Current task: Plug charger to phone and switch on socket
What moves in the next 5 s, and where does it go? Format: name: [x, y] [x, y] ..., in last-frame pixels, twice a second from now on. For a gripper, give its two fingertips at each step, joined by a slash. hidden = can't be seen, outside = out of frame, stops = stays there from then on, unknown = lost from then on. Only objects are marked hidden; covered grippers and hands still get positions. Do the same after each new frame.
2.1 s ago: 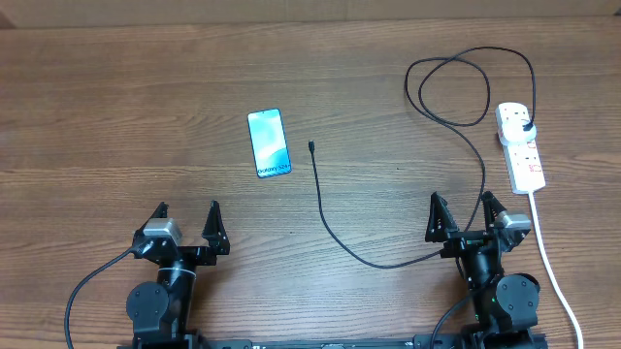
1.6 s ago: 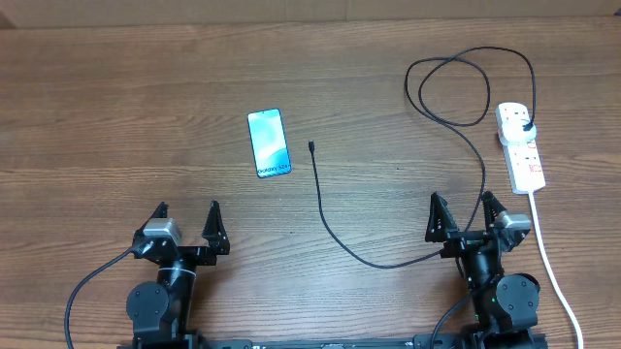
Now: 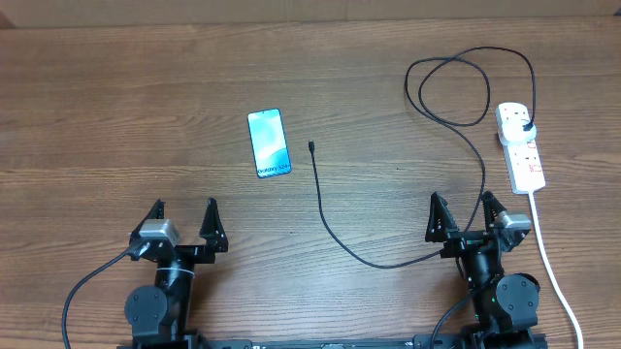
robot's left gripper: [163, 203]/[212, 200] [182, 194]/[228, 200] [197, 151]/[247, 149] [242, 135]/[292, 140] [249, 148]/[296, 146] [252, 148]/[296, 140] [248, 152]/[290, 142] [248, 152]/[290, 143] [252, 155]/[292, 148] stops

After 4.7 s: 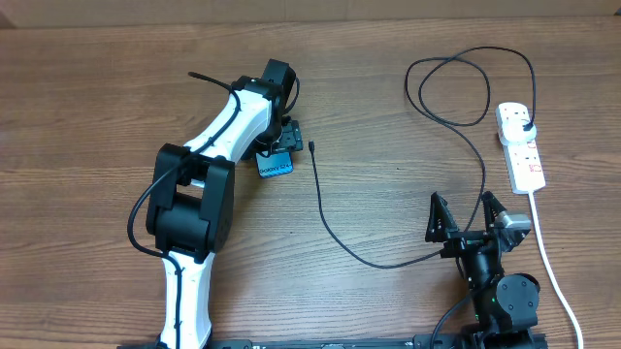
blue-screen smartphone: [271, 143] [271, 143] [270, 148] [282, 141] [296, 145] [301, 154] [303, 154] [300, 160] [290, 183] stops
robot's left gripper: [255, 156]/[290, 149] [258, 155]/[287, 150] [257, 161]/[287, 155] [268, 147]/[299, 139] [292, 162]/[323, 150] [294, 171]/[326, 158] [297, 170]/[328, 156] [299, 161]/[329, 147] [308, 156]/[320, 150] [265, 161]/[310, 150] [275, 163]/[320, 166]
robot's right gripper: [436, 195]/[483, 194] [436, 195]/[483, 194] [436, 195]/[483, 194] [436, 195]/[483, 194] [425, 200]/[466, 194] [393, 231]/[407, 218] [388, 246]/[397, 222] [364, 230]/[381, 226] [306, 176]/[343, 185] [340, 183]/[384, 186] [366, 199]/[414, 198]

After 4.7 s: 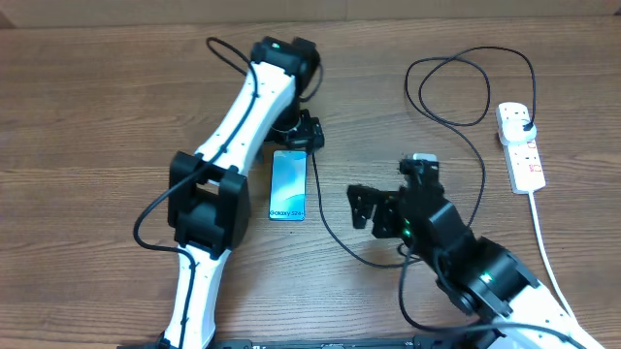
robot's left gripper: [263, 160]/[309, 154] [276, 162]/[322, 167] [268, 166]/[315, 175] [258, 178]/[306, 181] [267, 184]/[312, 186] [264, 191]/[308, 195] [266, 194]/[309, 196] [274, 197]/[308, 197] [275, 197]/[307, 197] [275, 198]/[307, 197] [283, 184]/[317, 183]
robot's right gripper: [353, 191]/[400, 192] [372, 198]/[420, 197] [372, 199]/[419, 198] [362, 200]/[408, 200] [360, 200]/[405, 200] [358, 201]/[404, 200] [357, 202]/[403, 200] [357, 203]/[402, 200] [357, 203]/[402, 200] [358, 202]/[403, 200] [375, 190]/[419, 193]

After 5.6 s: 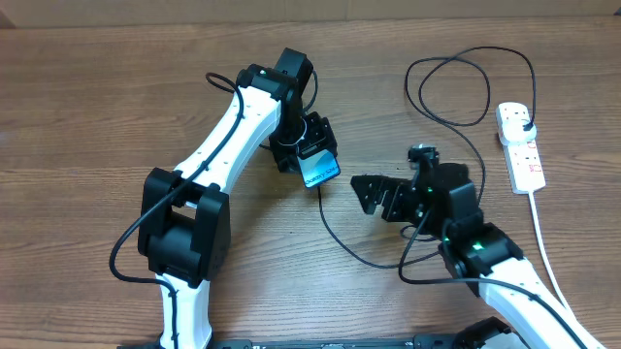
blue-screen smartphone: [310, 154] [317, 158] [326, 163] [339, 157] [346, 139] [328, 139] [321, 140] [317, 140] [310, 141] [290, 145] [289, 146]
robot's left gripper: [305, 169]/[335, 153] [311, 171]/[340, 152] [322, 173]/[351, 155] [304, 164]/[346, 143] [281, 158]/[321, 146] [306, 145]/[326, 129] [317, 135]/[328, 118] [320, 134]/[323, 124] [319, 135]/[319, 134] [288, 144]/[288, 144] [290, 140]/[290, 140]
robot's right gripper: [352, 182]/[386, 184] [324, 175]/[349, 178] [331, 169]/[335, 170] [344, 167]/[344, 167] [361, 152]/[361, 152] [335, 154]/[335, 154] [330, 154]/[330, 154] [326, 151]/[326, 151] [317, 157]/[329, 165] [354, 171]/[377, 177] [365, 195]/[400, 202]

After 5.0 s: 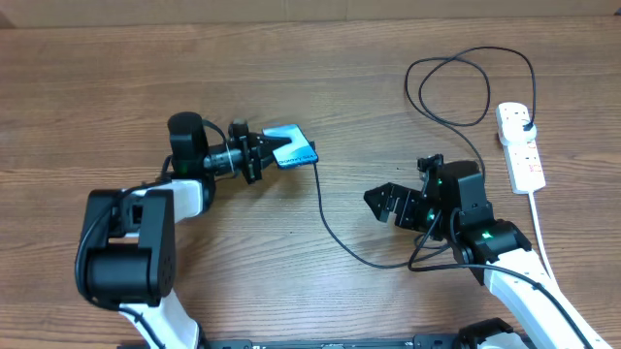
blue-screen smartphone: [289, 145] [297, 150] [297, 150] [292, 140] [270, 125] [259, 110] [259, 110] [259, 110] [259, 110] [259, 110] [264, 113]
black charger cable plug: [311, 146] hidden hidden hidden [311, 146] [311, 145] [306, 140] [301, 132] [305, 127] [311, 123] [317, 137]
robot's left gripper: [291, 142]/[291, 142] [299, 148]/[299, 147] [299, 148]/[299, 147] [297, 135]/[297, 134] [268, 122]/[267, 121] [260, 105]/[259, 104] [260, 104]/[259, 104] [260, 105]/[260, 104] [260, 105]/[260, 104] [260, 105]/[260, 105] [254, 104]/[254, 104]
robot's right gripper: [366, 196]/[401, 204] [371, 202]/[407, 211] [369, 203]/[405, 212] [346, 191]/[378, 191] [318, 175]/[349, 171] [311, 156]/[336, 150] [306, 165]/[327, 158] [304, 152]/[319, 148] [314, 148]/[324, 145] [319, 145]/[319, 145] [334, 157]/[334, 157]

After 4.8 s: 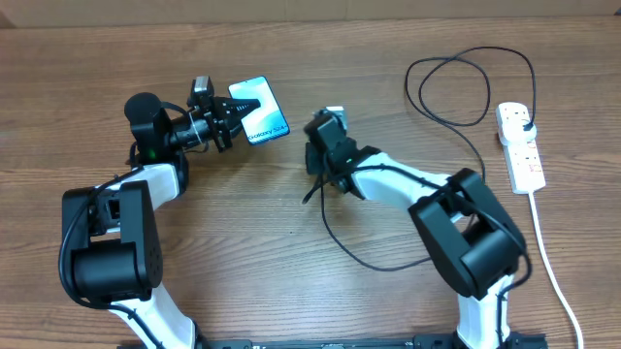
blue-screen smartphone: [259, 111] [271, 116] [282, 121] [295, 122] [305, 123] stops
black charger cable plug: [314, 120] [320, 163] [326, 207] [317, 200] [311, 193] [315, 183] [316, 175] [315, 173] stops
robot's left gripper: [259, 105]/[259, 105] [254, 105]/[254, 104] [285, 116]/[285, 116] [300, 121]/[300, 121] [306, 118]/[306, 117] stops
robot's right gripper: [323, 150]/[323, 150] [337, 159]/[337, 159] [327, 210]/[327, 210] [316, 208]/[316, 208] [314, 195]/[314, 195] [320, 185]/[320, 185] [320, 178]/[320, 178] [318, 176]/[318, 176] stops

